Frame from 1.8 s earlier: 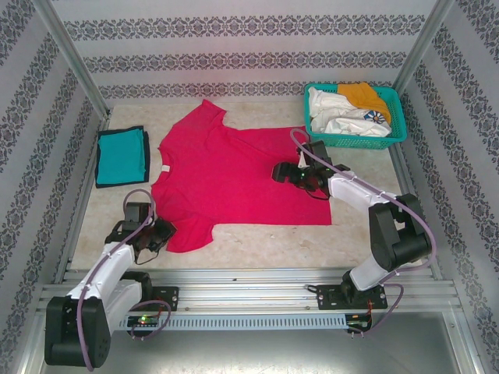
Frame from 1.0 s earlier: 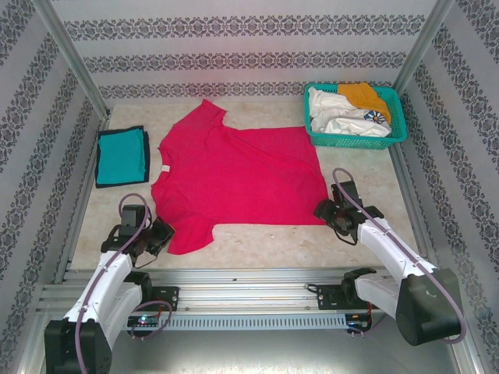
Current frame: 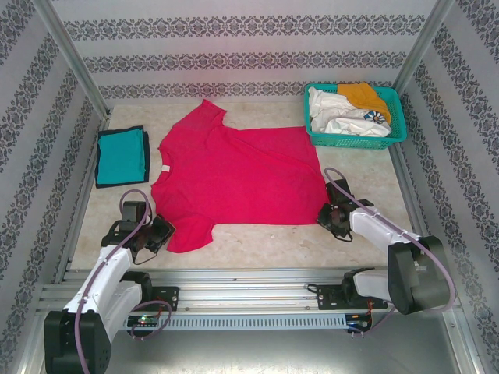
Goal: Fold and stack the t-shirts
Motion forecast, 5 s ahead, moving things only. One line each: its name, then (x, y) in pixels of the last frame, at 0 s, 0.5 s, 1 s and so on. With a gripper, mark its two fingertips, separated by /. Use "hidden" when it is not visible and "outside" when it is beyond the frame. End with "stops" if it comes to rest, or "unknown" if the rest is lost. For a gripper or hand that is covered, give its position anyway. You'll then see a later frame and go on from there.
red t-shirt: (232, 178) (232, 178) (232, 177) (232, 175) (232, 167) (232, 160) stops
robot's left gripper: (173, 230)/(173, 230) (173, 230)/(173, 230) (173, 230)/(173, 230) (170, 222)/(170, 222) (168, 194)/(168, 194) (167, 183)/(167, 183) (168, 166)/(168, 166) (168, 162)/(168, 162) (170, 156)/(170, 156) (170, 159)/(174, 156) (165, 164)/(185, 150)
robot's right gripper: (323, 221)/(330, 226) (324, 216)/(333, 222) (327, 221)/(327, 221) (331, 217)/(331, 217) (332, 200)/(332, 200) (332, 184)/(332, 184) (329, 173)/(329, 173) (325, 168)/(325, 168) (323, 168)/(323, 168) (318, 165)/(324, 168) (296, 157)/(314, 163)

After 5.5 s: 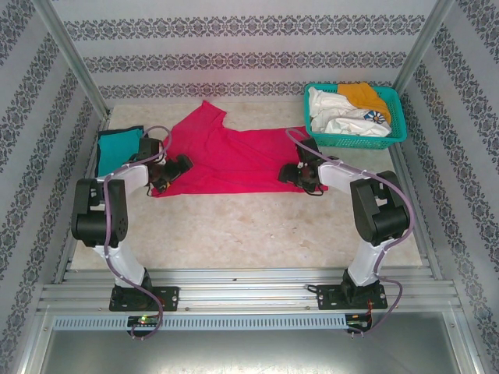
red t-shirt: (232, 157) (233, 161) (236, 175) (240, 194) (241, 195) (240, 199) stops
robot's left gripper: (171, 182)/(189, 167) (167, 177)/(186, 163) (168, 203)/(186, 188) (159, 211)/(179, 195) (187, 203)/(207, 191) (182, 188)/(204, 177) (179, 151)/(196, 147) (181, 157)/(190, 157) (185, 158)/(185, 158) (187, 152)/(187, 152) (187, 150)/(187, 150)
robot's right gripper: (284, 178)/(301, 184) (289, 179)/(306, 186) (293, 195)/(310, 203) (301, 206)/(319, 215) (286, 195)/(304, 202) (286, 196)/(304, 201) (279, 181)/(297, 186) (282, 187)/(300, 192) (286, 186)/(305, 191) (311, 169)/(326, 175) (316, 158)/(325, 162)

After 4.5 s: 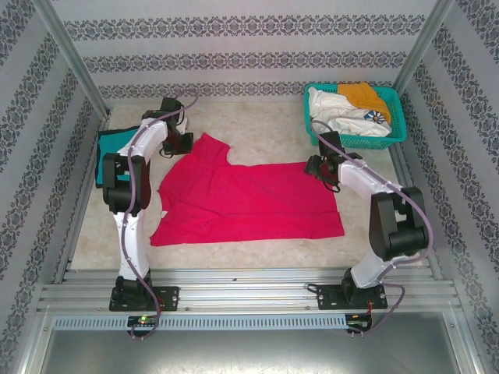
robot's right gripper: (311, 169)/(326, 176) (316, 158)/(325, 162) (317, 157)/(325, 161) (322, 158)/(322, 158) (313, 164)/(320, 167) (303, 173)/(312, 177) (308, 189)/(317, 193) (290, 187)/(299, 190) (298, 203)/(307, 207) (321, 164)/(330, 170) (326, 165)/(331, 169)

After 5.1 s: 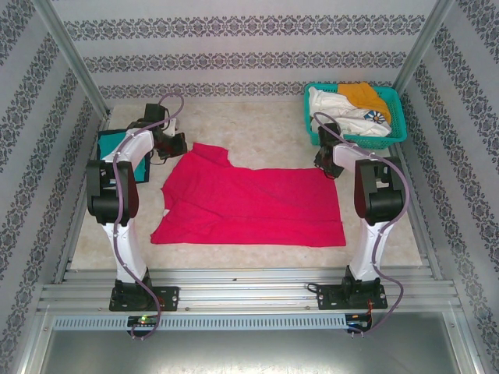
red t-shirt: (245, 203) (245, 203) (246, 200) (249, 202) (249, 210) (249, 214) stops
robot's left gripper: (185, 151)/(185, 151) (185, 151)/(185, 151) (185, 144)/(185, 144) (183, 155)/(183, 155) (176, 171)/(176, 171) (173, 182)/(173, 182) (172, 194)/(172, 194) (172, 202)/(172, 202) (169, 207)/(169, 207) (167, 211)/(167, 211) (166, 212)/(166, 212)
robot's right gripper: (326, 166)/(331, 169) (329, 167)/(329, 167) (330, 156)/(330, 156) (335, 165)/(335, 165) (339, 182)/(339, 182) (340, 186)/(340, 186) (339, 193)/(339, 193) (340, 197)/(340, 197) (341, 207)/(341, 207) (341, 217)/(341, 217) (341, 221)/(341, 221)

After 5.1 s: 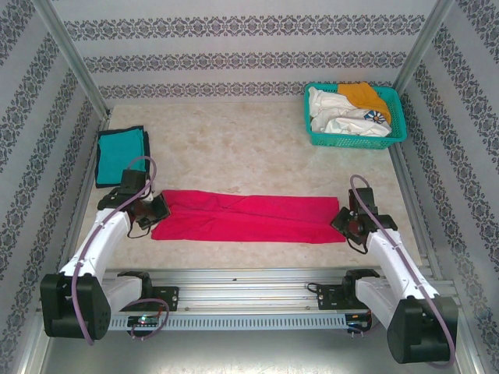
red t-shirt: (248, 217) (248, 217) (248, 217) (254, 209) (254, 186) (243, 182) (240, 182) (239, 181) (247, 180) (269, 173) (269, 173)
robot's left gripper: (166, 213)/(166, 213) (164, 228)/(173, 222) (177, 213)/(193, 203) (194, 198)/(205, 190) (204, 148)/(220, 139) (205, 135)/(225, 126) (181, 134)/(205, 124) (185, 197)/(208, 189) (190, 209)/(213, 201) (201, 204)/(224, 199) (204, 189)/(226, 194)
robot's right gripper: (341, 225)/(341, 225) (335, 223)/(346, 232) (304, 203)/(322, 209) (279, 203)/(295, 206) (272, 204)/(288, 207) (241, 206)/(257, 208) (238, 162)/(253, 164) (213, 145)/(224, 149) (232, 139)/(243, 145) (258, 132)/(271, 139) (263, 160)/(281, 153)

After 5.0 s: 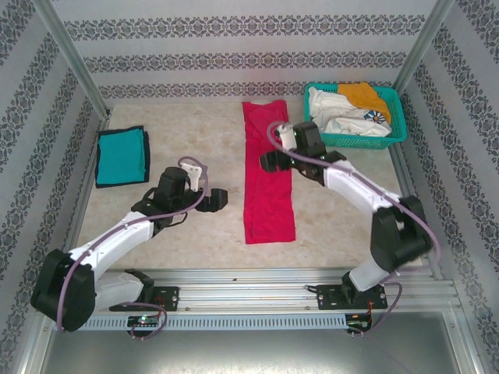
red t-shirt: (269, 173) (269, 173) (269, 173) (268, 175) (268, 180) (268, 171) (268, 163) (268, 160) stops
robot's left gripper: (204, 190)/(226, 194) (200, 190)/(215, 217) (201, 206)/(212, 234) stops
robot's right gripper: (262, 159)/(281, 153) (266, 237)/(271, 217) (271, 248)/(272, 235) (270, 239)/(270, 239) (272, 243)/(272, 243) (272, 213)/(272, 213) (272, 186)/(272, 186) (276, 174)/(276, 174) (276, 168)/(276, 168) (275, 162)/(275, 162) (275, 161)/(275, 160)

